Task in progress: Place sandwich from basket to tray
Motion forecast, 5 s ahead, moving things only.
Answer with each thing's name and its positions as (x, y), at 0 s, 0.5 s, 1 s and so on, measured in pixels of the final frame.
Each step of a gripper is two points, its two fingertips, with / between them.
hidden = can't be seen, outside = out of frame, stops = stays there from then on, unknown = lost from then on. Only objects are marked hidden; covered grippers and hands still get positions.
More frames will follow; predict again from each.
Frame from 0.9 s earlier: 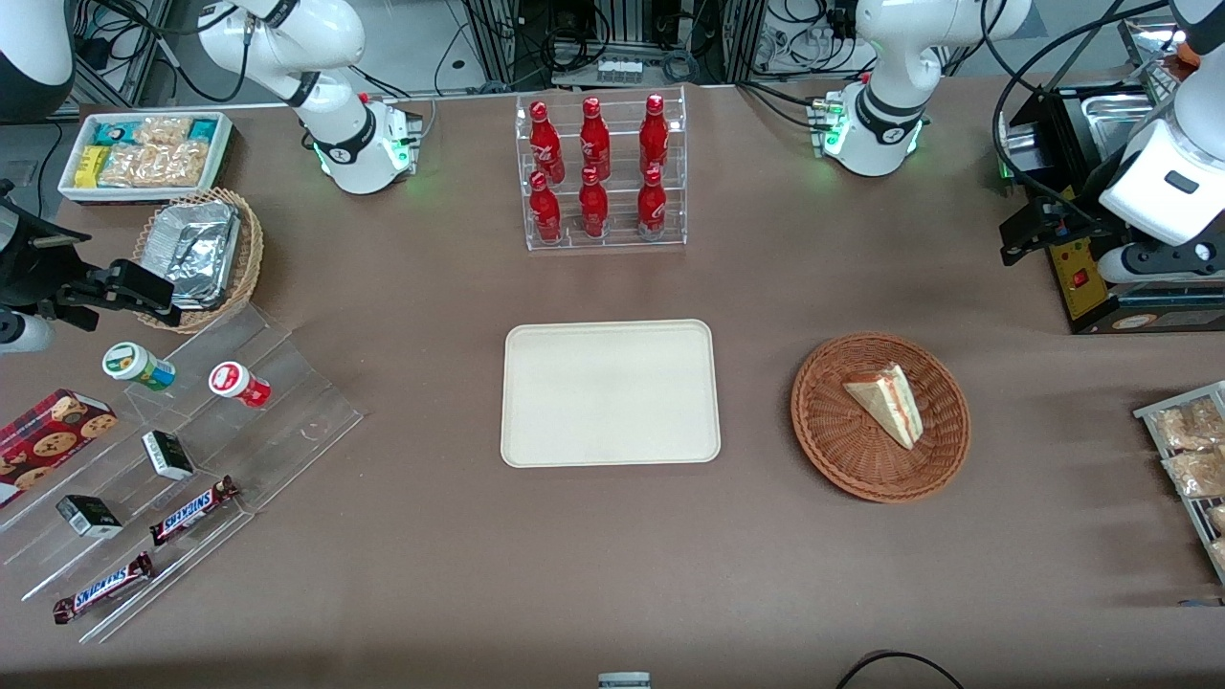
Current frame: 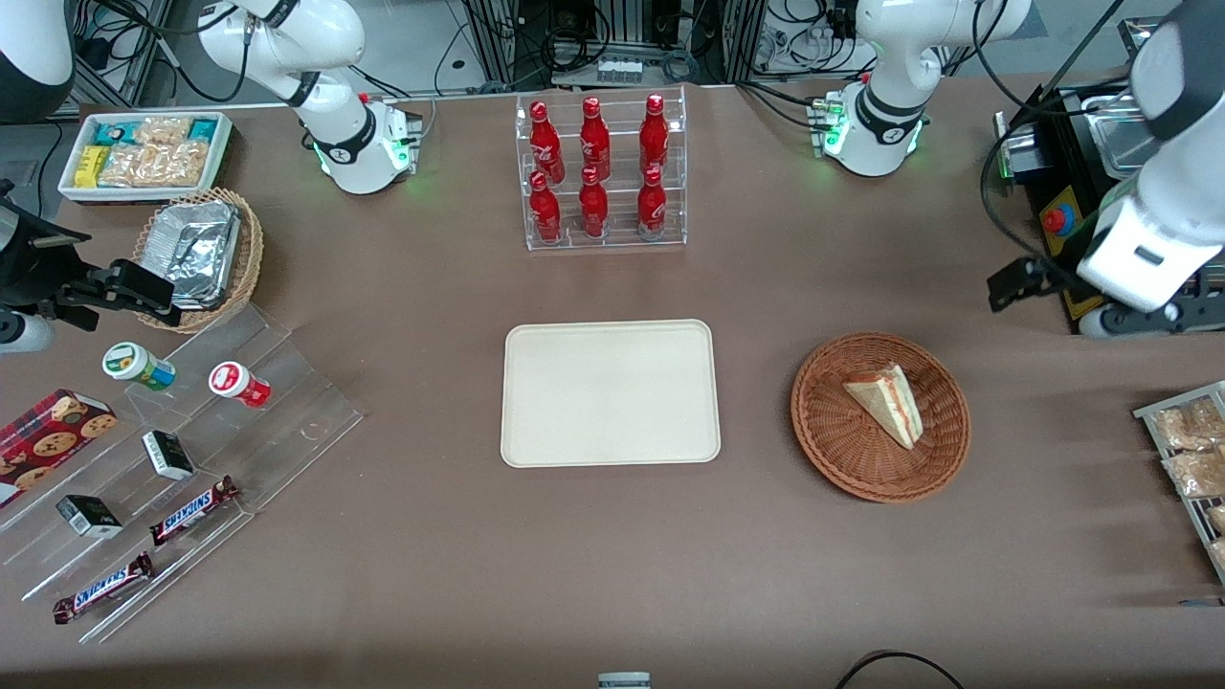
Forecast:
triangular sandwich: (886, 404) (886, 404) (886, 404) (886, 404) (886, 404) (888, 404) (897, 402) (895, 394) (837, 387) (770, 381) (718, 391)
gripper: (996, 306)/(1068, 297) (958, 356)/(1016, 335) (921, 377)/(969, 349) (889, 395)/(930, 362) (874, 394)/(914, 363) (873, 391)/(903, 368) (893, 380)/(906, 370) (894, 369)/(903, 364) (837, 355)/(846, 352) (772, 340)/(781, 339) (719, 353)/(729, 353)

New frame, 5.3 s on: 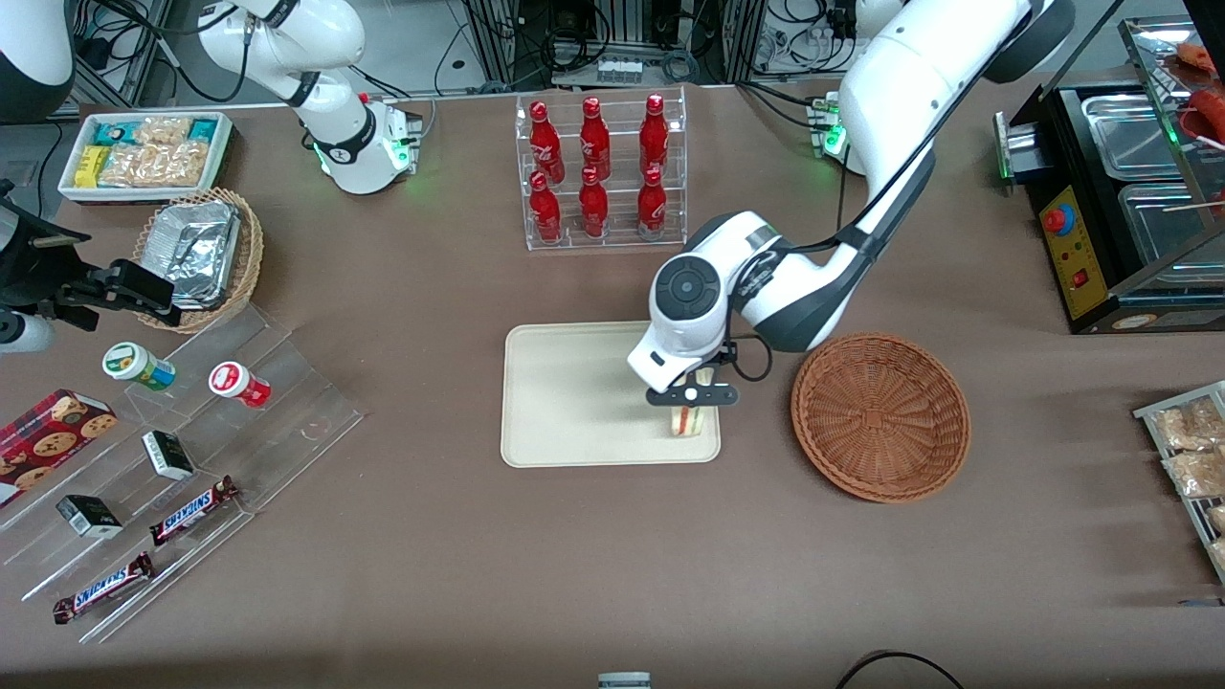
triangular sandwich: (685, 398) (662, 406) stops
gripper: (690, 367)/(699, 367) (663, 382)/(672, 381) (661, 383)/(669, 383) (656, 381)/(668, 380) (637, 386)/(684, 377) (634, 399)/(686, 388) (643, 404)/(698, 391) (695, 414)/(756, 394) (800, 413)/(866, 391) (884, 392)/(954, 372) (944, 346)/(1021, 332)

